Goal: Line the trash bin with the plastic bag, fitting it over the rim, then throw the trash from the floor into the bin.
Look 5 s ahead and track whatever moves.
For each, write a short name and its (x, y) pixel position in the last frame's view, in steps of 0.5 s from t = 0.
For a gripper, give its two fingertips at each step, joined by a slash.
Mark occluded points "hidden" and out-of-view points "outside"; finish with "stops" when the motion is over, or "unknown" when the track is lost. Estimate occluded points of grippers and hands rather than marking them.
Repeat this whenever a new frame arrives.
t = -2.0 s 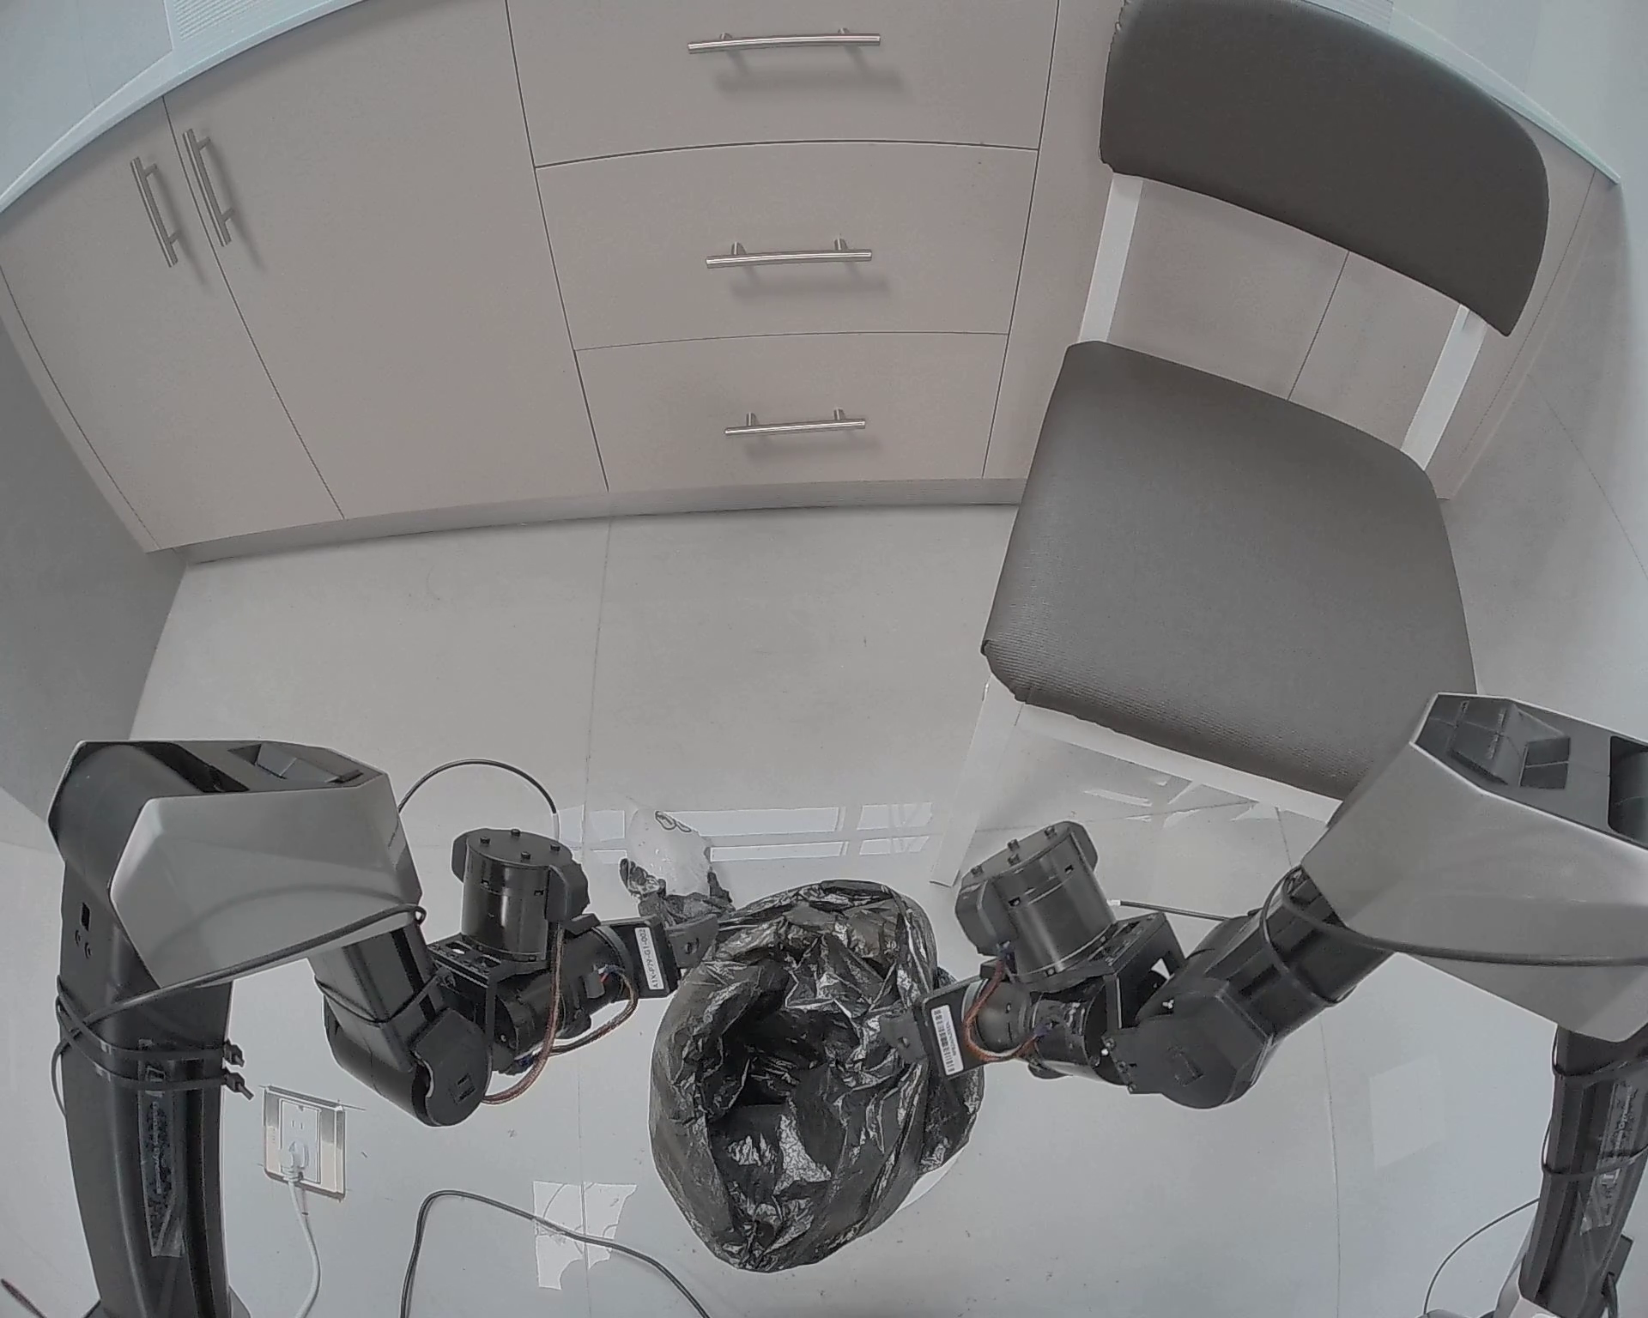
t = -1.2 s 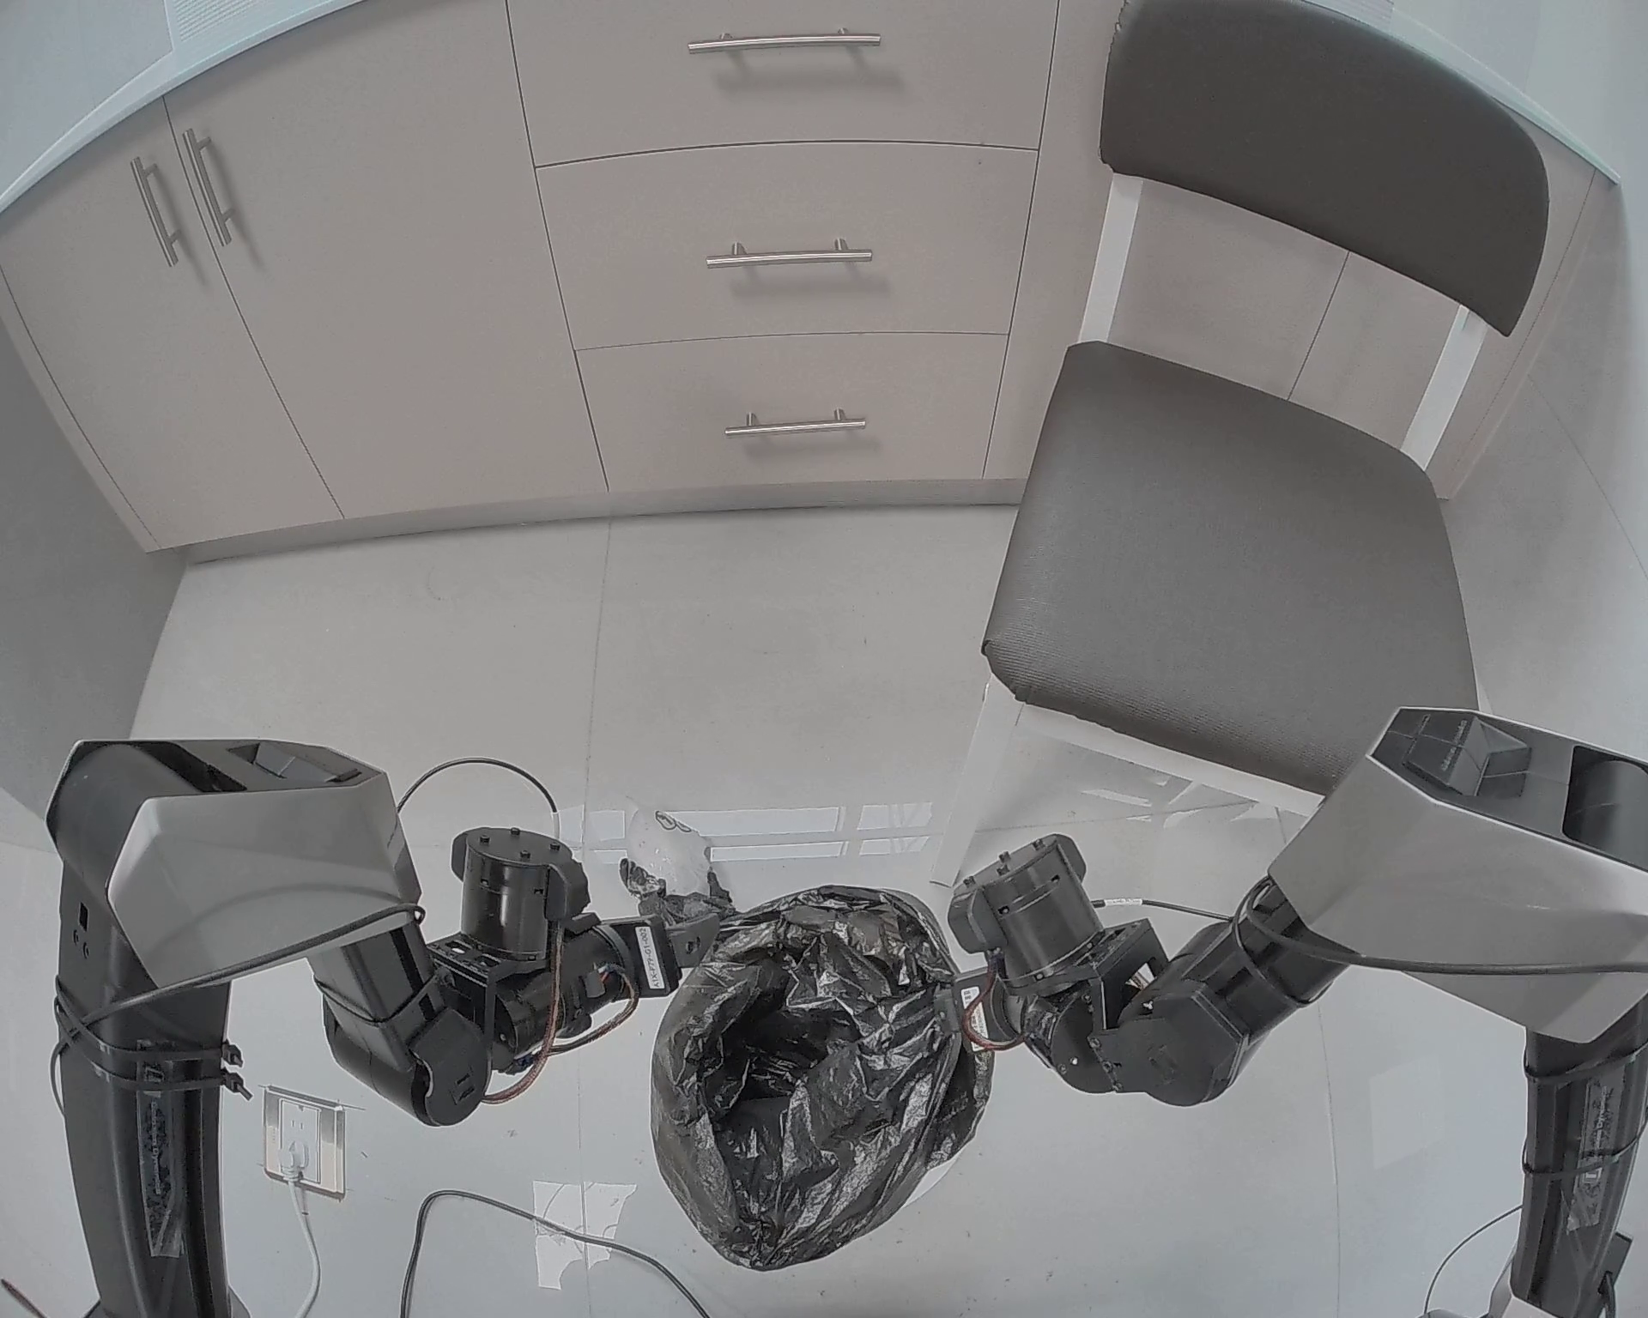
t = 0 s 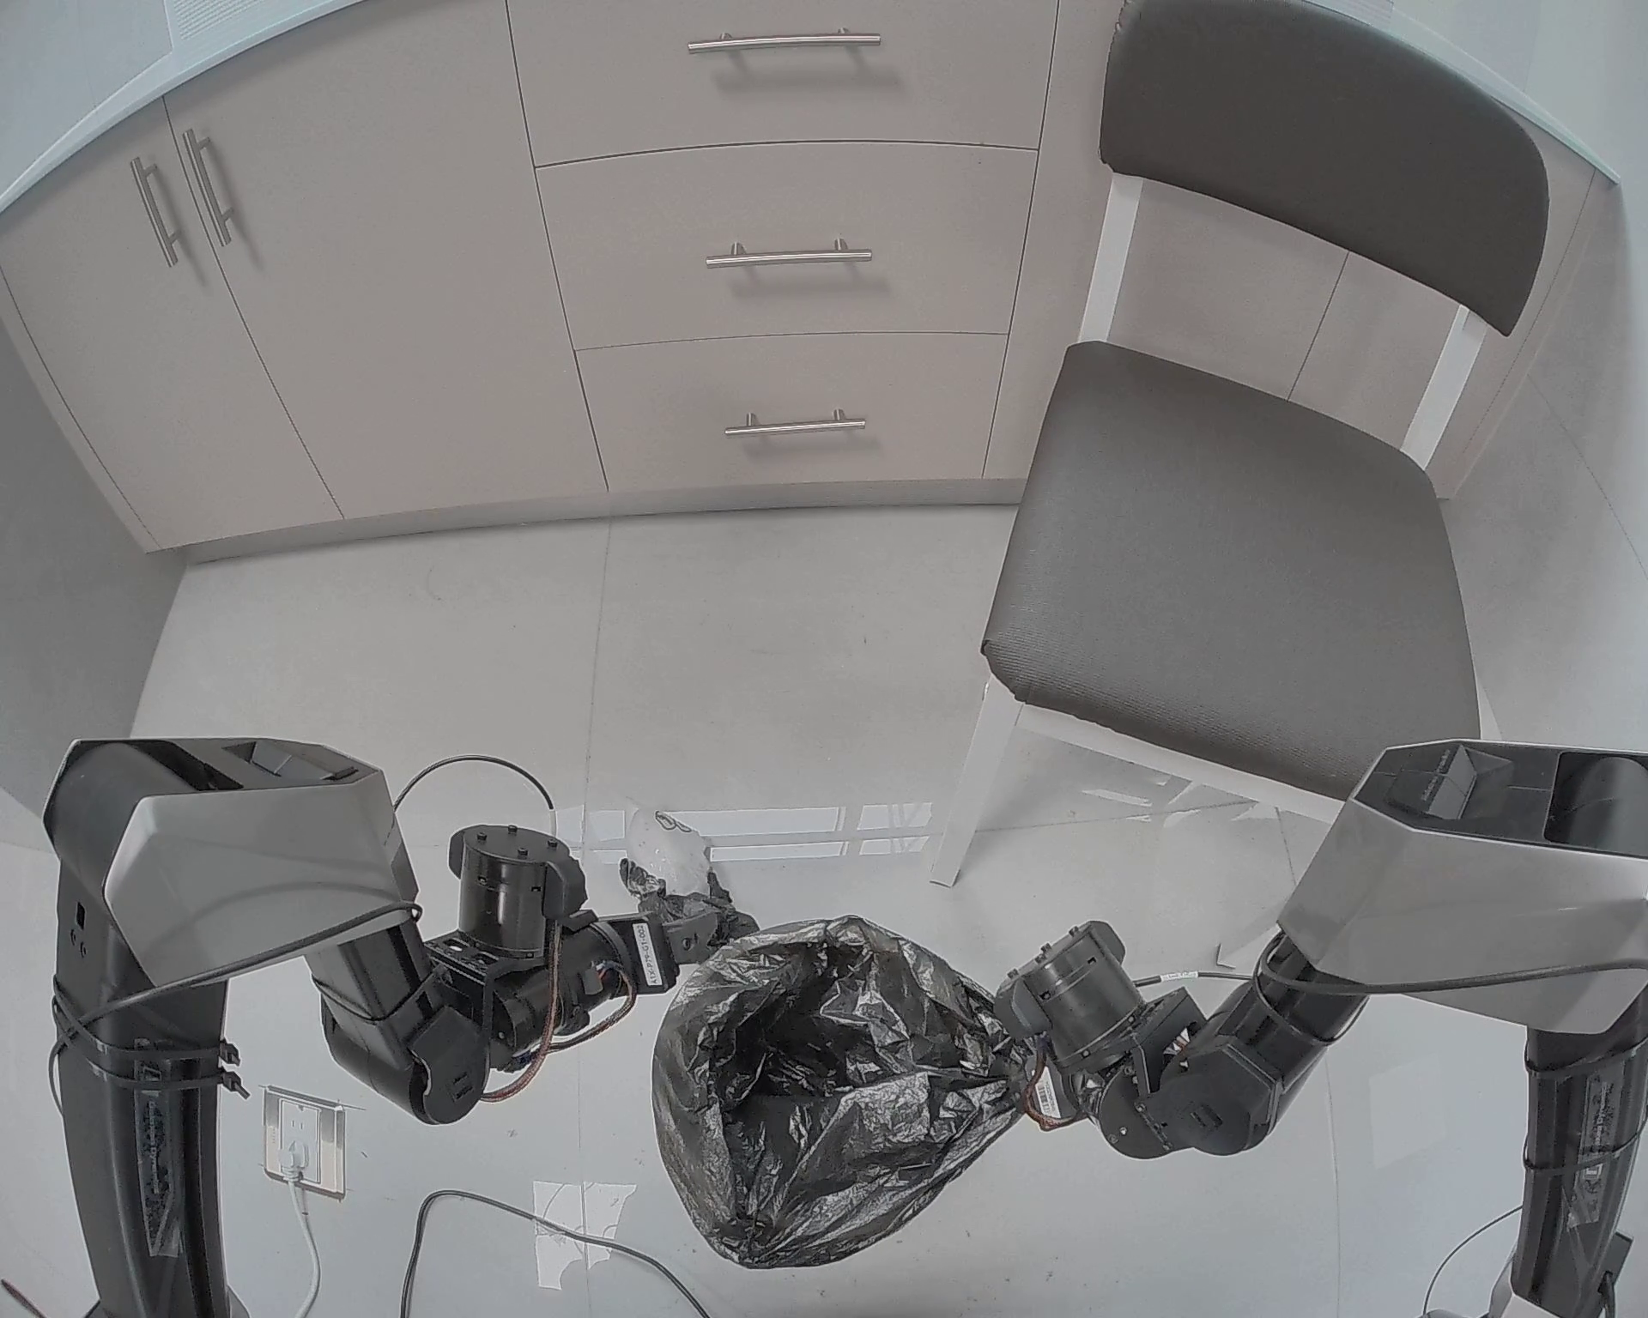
robot's left gripper: (601, 933)/(710, 922) (602, 933)/(711, 922) (600, 934)/(710, 923) (594, 935)/(706, 925) (581, 938)/(694, 929) (574, 932)/(690, 923) (575, 928)/(690, 918) (575, 930)/(689, 916) (575, 933)/(689, 919) stops
robot's right gripper: (1035, 1067)/(1156, 1024) (1041, 1102)/(1159, 1059) (999, 1114)/(1114, 1075) (1043, 1152)/(1159, 1105) (1013, 1145)/(1132, 1087) (942, 1061)/(1068, 1000) (836, 1102)/(961, 1033) (793, 1141)/(911, 1076) (795, 1214)/(912, 1150) (825, 1291)/(940, 1219) (856, 1285)/(976, 1212)

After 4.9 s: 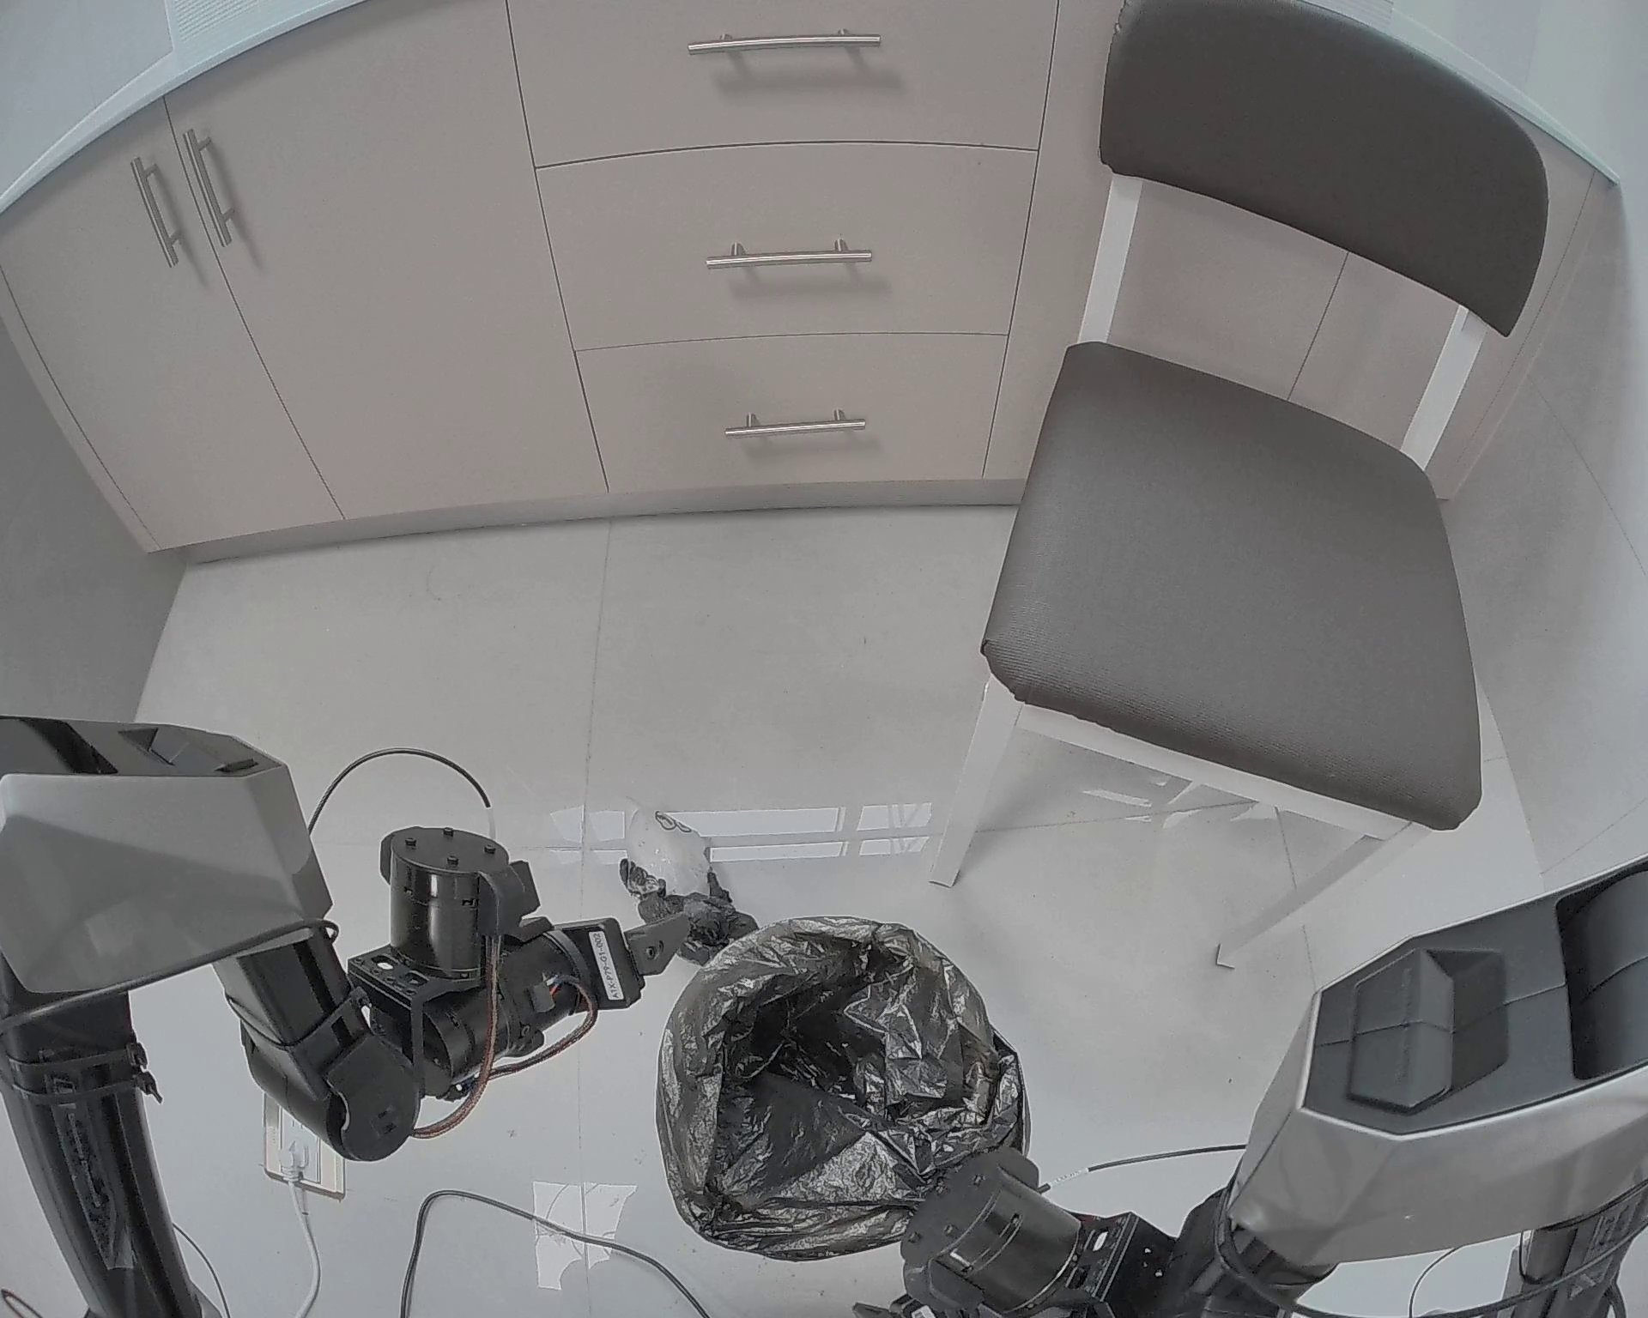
black plastic bin bag: (837, 1089) (837, 1089) (837, 1089) (837, 1089) (837, 1089) (837, 1089) (851, 1085) (869, 1078) stops
robot's left gripper: (569, 940)/(683, 926) (497, 918)/(617, 905) (268, 940)/(392, 947) (52, 1006)/(163, 1033) (5, 1079)/(105, 1091) (39, 1086)/(144, 1117) stops
robot's right gripper: (865, 1304)/(982, 1230) (838, 1117)/(968, 1050) (843, 1082)/(968, 1027) (849, 1070)/(973, 1021) (847, 1068)/(973, 1019) (849, 1069)/(974, 1019) (859, 1077)/(975, 1016) (888, 1099)/(1000, 1037) (857, 1163)/(966, 1085) (830, 1161)/(942, 1080) (851, 939)/(976, 884)

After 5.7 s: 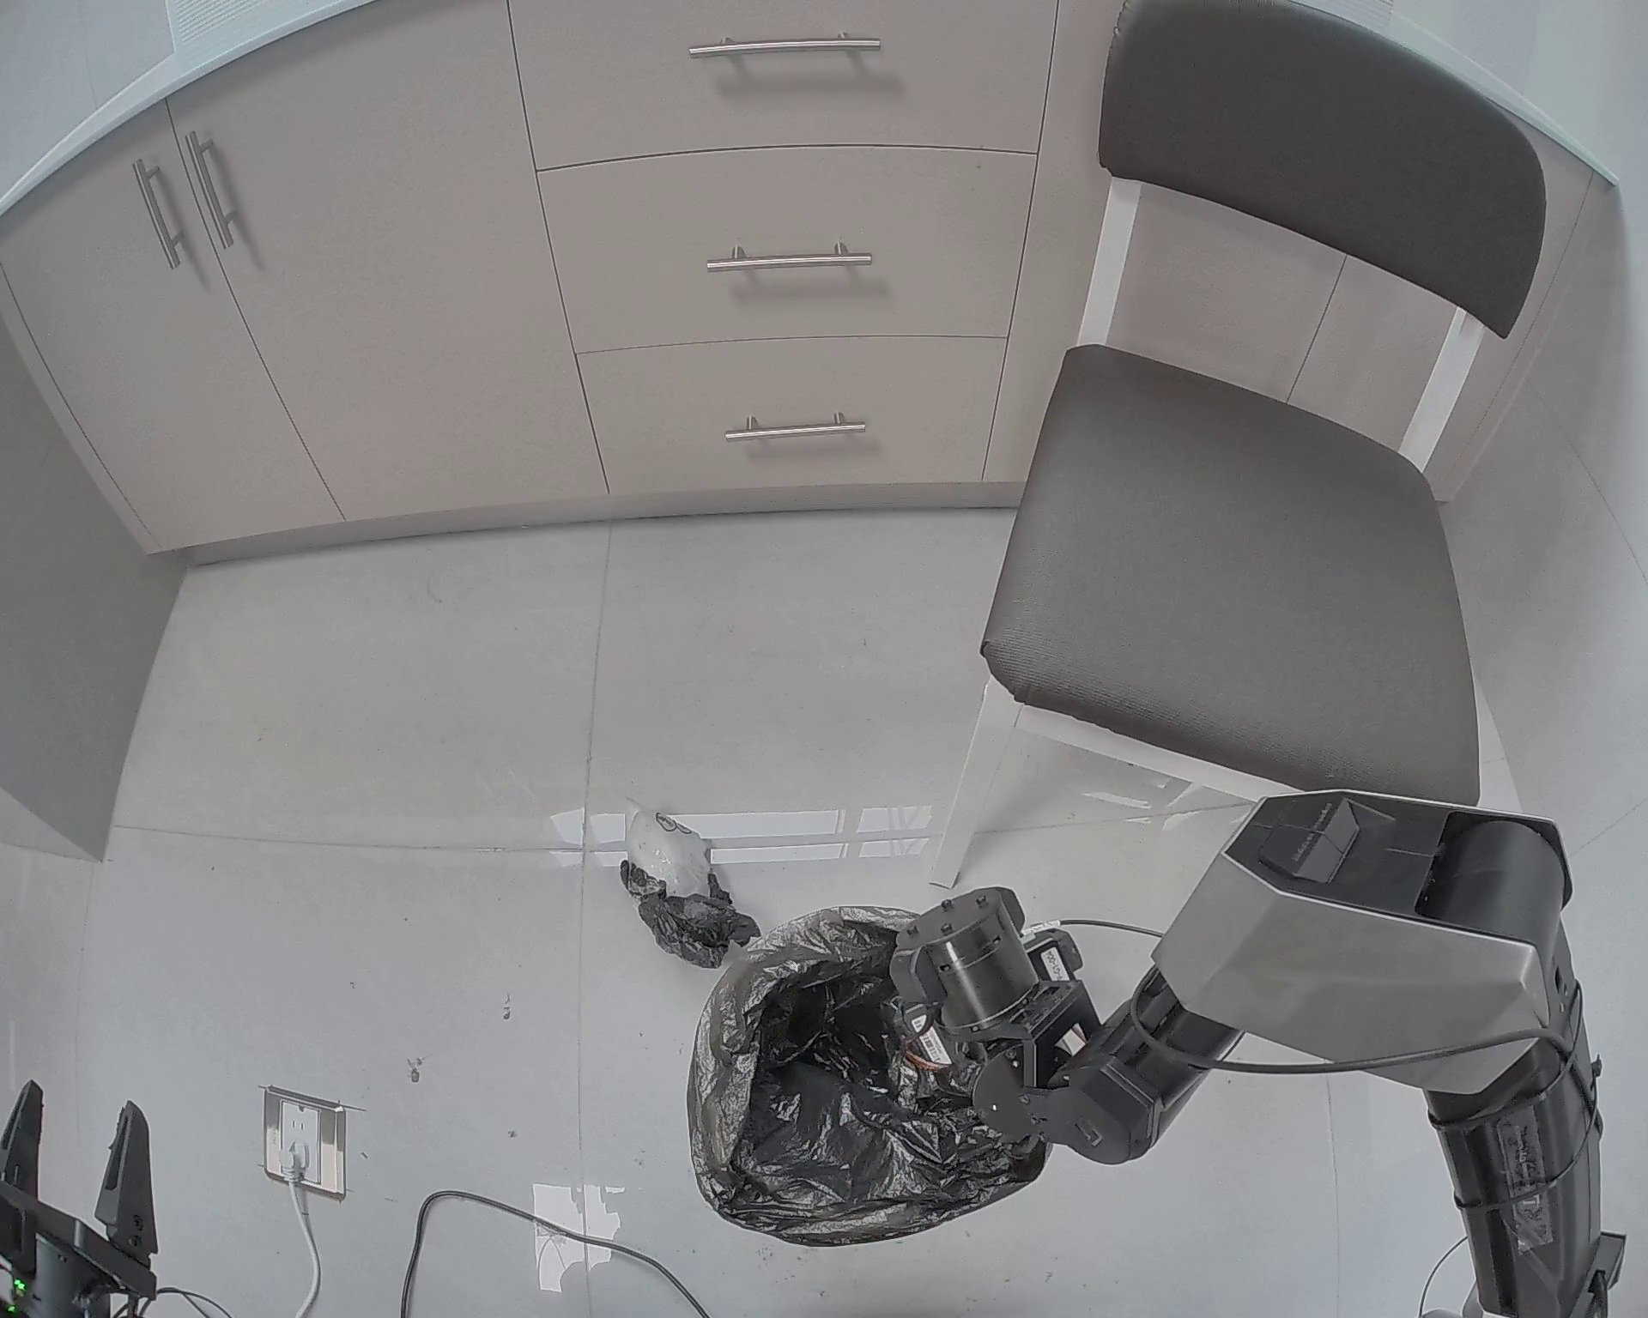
robot's left gripper: (44, 1091)/(139, 1111) outside/(68, 1061) (0, 1049)/(77, 1064) (6, 1049)/(85, 1063) (12, 1052)/(94, 1066) (20, 1058)/(103, 1073) (19, 1058)/(102, 1074) (22, 1061)/(105, 1076) (2, 1040)/(80, 1053) outside/(58, 933) (78, 675)/(170, 571)
robot's right gripper: (920, 988)/(1034, 930) (908, 1009)/(1019, 953) (938, 1005)/(1048, 952) (954, 1010)/(1068, 955) (815, 1119)/(933, 1045) (764, 1117)/(876, 1050) (803, 1172)/(913, 1115) (817, 1196)/(927, 1135) (781, 1086)/(912, 1027) (866, 822)/(1003, 799) (906, 781)/(1033, 774)

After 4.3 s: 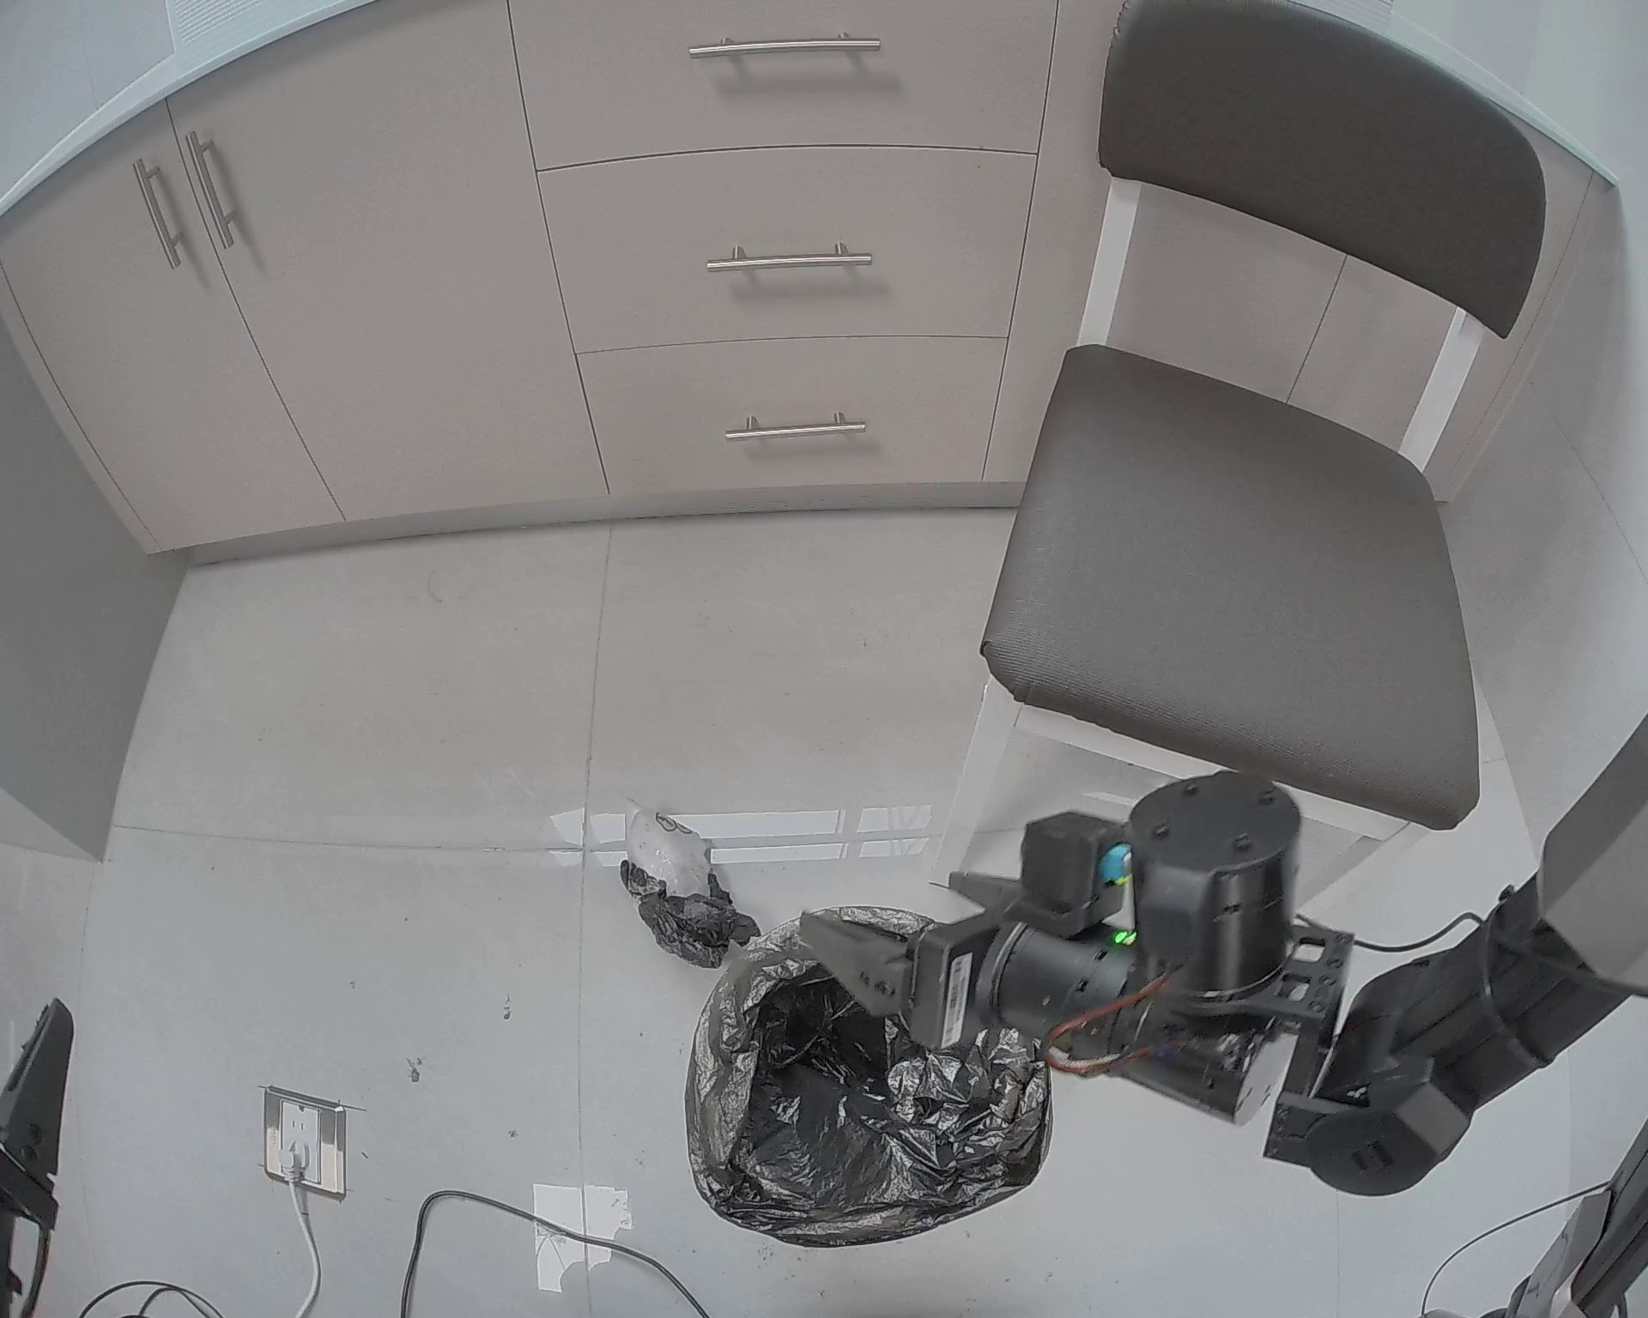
robot's left gripper: outside/(67, 1009) (3, 767)/(78, 708) (241, 623)/(348, 515) (404, 663)/(499, 572) (485, 714)/(575, 636) (560, 758)/(650, 690) (587, 924)/(680, 875) (563, 1096)/(660, 1064) (552, 1125)/(643, 1088) (588, 1046)/(674, 999) (580, 982)/(666, 939)
robot's right gripper: (812, 917)/(954, 876) (903, 783)/(1032, 775) (902, 794)/(1029, 786) (894, 816)/(1020, 807) (883, 829)/(1007, 818) (880, 835)/(1004, 823) (877, 841)/(1001, 829) (877, 843)/(1001, 830) (877, 832)/(1000, 821) (884, 832)/(1006, 821) (889, 816)/(1008, 807)

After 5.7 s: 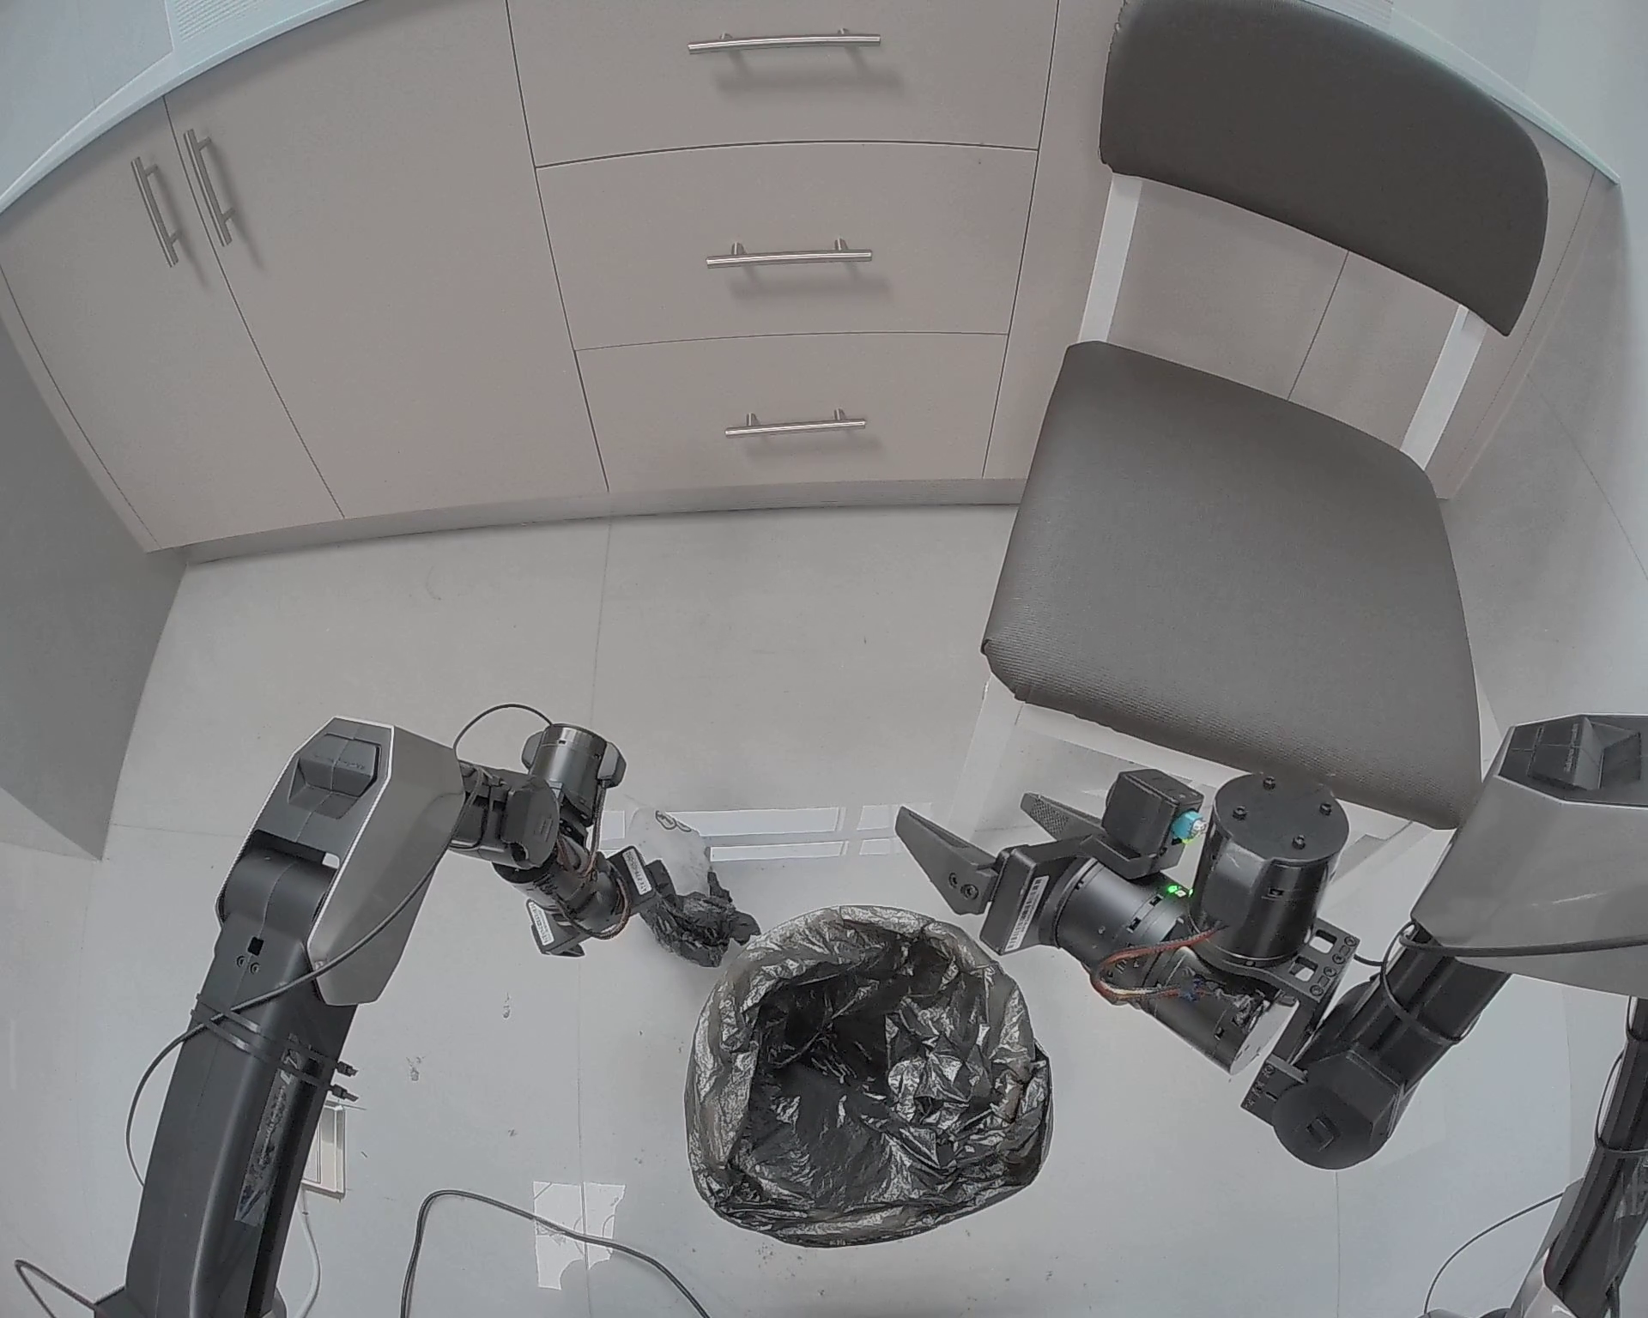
black plastic bin bag: (865, 1076) (865, 1076) (865, 1076) (865, 1076) (865, 1076) (862, 1073) (889, 1076) (911, 1083) (916, 1115) (919, 1168) (919, 1179)
crumpled black and white trash: (682, 891) (682, 891) (682, 891) (682, 891) (682, 891) (679, 888) (700, 889) (716, 893) (716, 916) (718, 959) (718, 968)
robot's left gripper: (586, 954)/(674, 909) (582, 949)/(670, 903) (575, 944)/(664, 899) (571, 946)/(660, 901) (566, 949)/(655, 905) (563, 946)/(653, 902) (564, 944)/(654, 901) (561, 943)/(651, 900) (564, 944)/(655, 901) (567, 948)/(659, 907) (607, 993)/(701, 953)

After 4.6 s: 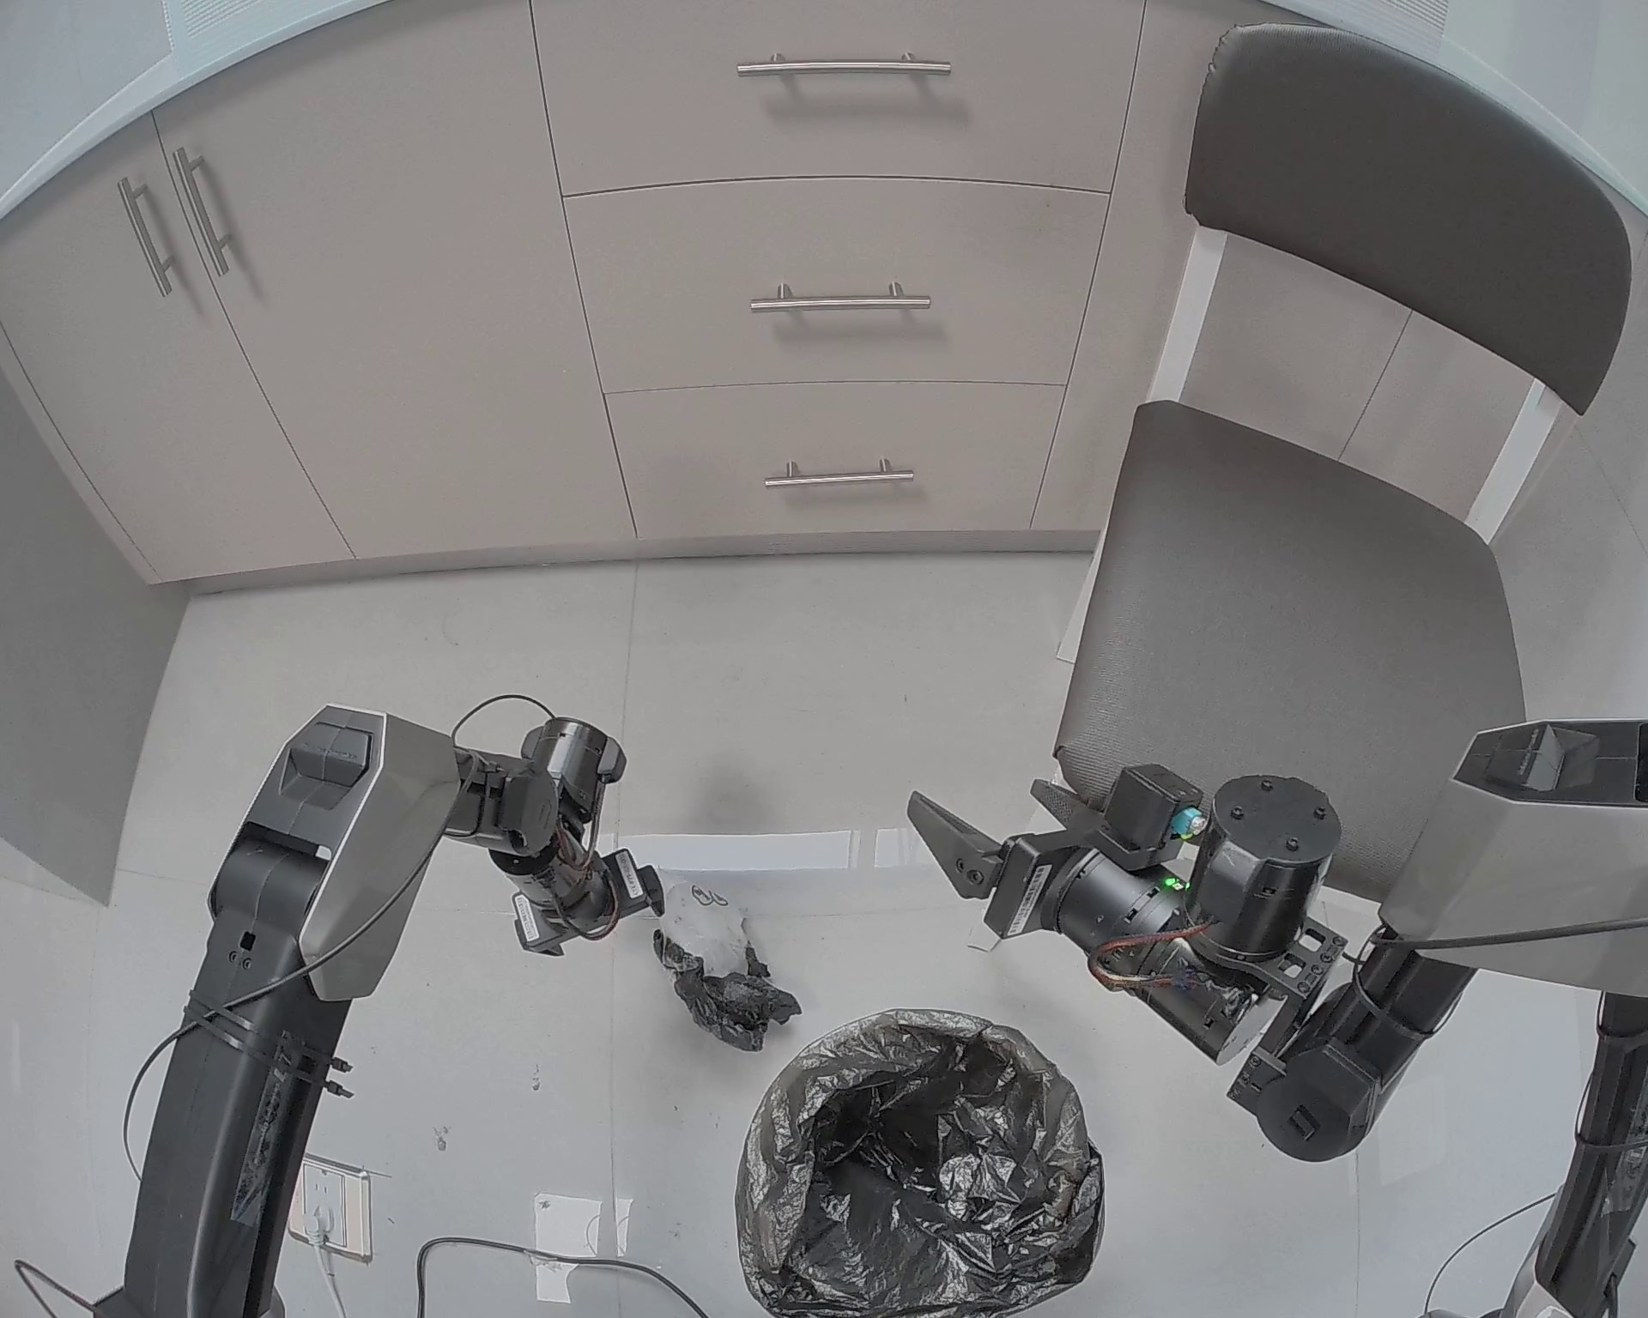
crumpled black and white trash: (718, 968) (718, 968) (718, 968) (717, 971) (710, 976) (707, 979) (702, 983) (696, 986) (688, 997) (675, 1017) (667, 1030)
robot's left gripper: (567, 954)/(660, 916) (618, 1001)/(710, 962) (665, 1018)/(753, 978) (685, 1032)/(773, 995) (682, 1053)/(774, 1022) (684, 1061)/(766, 1039) (729, 1041)/(733, 1039) (697, 1060)/(702, 1058) (688, 1060)/(695, 1060) (669, 1062)/(678, 1063) (662, 1087)/(671, 1090)

